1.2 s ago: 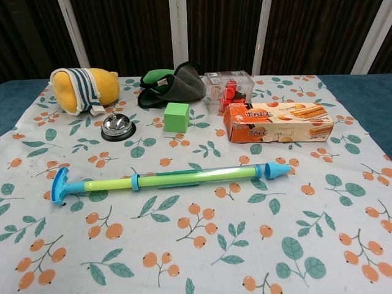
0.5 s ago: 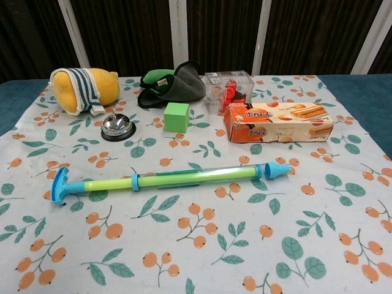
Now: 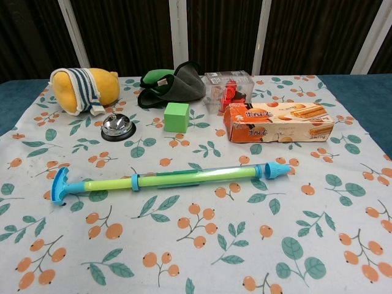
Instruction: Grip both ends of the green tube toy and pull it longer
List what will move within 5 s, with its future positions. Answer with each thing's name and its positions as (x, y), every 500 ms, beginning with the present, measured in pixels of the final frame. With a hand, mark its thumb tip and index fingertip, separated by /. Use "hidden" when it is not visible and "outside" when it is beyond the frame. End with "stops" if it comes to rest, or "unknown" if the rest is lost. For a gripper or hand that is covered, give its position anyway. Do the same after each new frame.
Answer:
green and blue tube toy: (171, 179) (171, 179) (171, 179) (171, 178) (172, 176) (187, 172) (197, 179) (197, 182) (195, 181) (194, 183) (194, 185)
left robot hand: outside (59, 188)/(62, 163) (88, 193)/(86, 175) (91, 193)/(88, 180) (93, 192)/(90, 181) (108, 181)/(105, 171) (113, 184)/(112, 174) (112, 184)/(110, 174) (110, 182)/(108, 172) stops
right robot hand: outside outside outside outside outside outside (365, 173)/(334, 113) (329, 195)/(306, 153) (314, 206)/(296, 173) (305, 209)/(291, 181) (298, 207)/(291, 188)

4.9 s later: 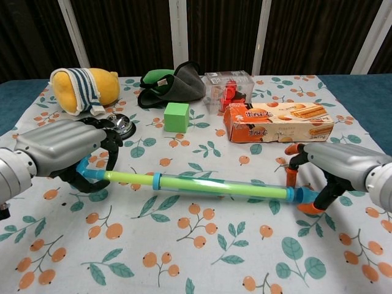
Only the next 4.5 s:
green and blue tube toy: (194, 185) (194, 185) (198, 182) (206, 177) (215, 176) (217, 171) (216, 167) (216, 175) (217, 190) (217, 191)
left robot hand: (110, 182)/(108, 172) (108, 181)/(107, 171) (110, 181)/(108, 171) (105, 178)/(104, 168) (91, 183)/(89, 173) (75, 181)/(74, 171) (64, 179)/(63, 169) (55, 186)/(66, 161) (45, 194)/(75, 136) outside
right robot hand: (298, 207)/(290, 187) (299, 206)/(295, 189) (305, 198)/(300, 182) (326, 190)/(322, 174) (353, 184)/(349, 168) (377, 175)/(374, 160) (389, 171)/(386, 154) (391, 173)/(389, 151) (391, 178)/(384, 135) outside

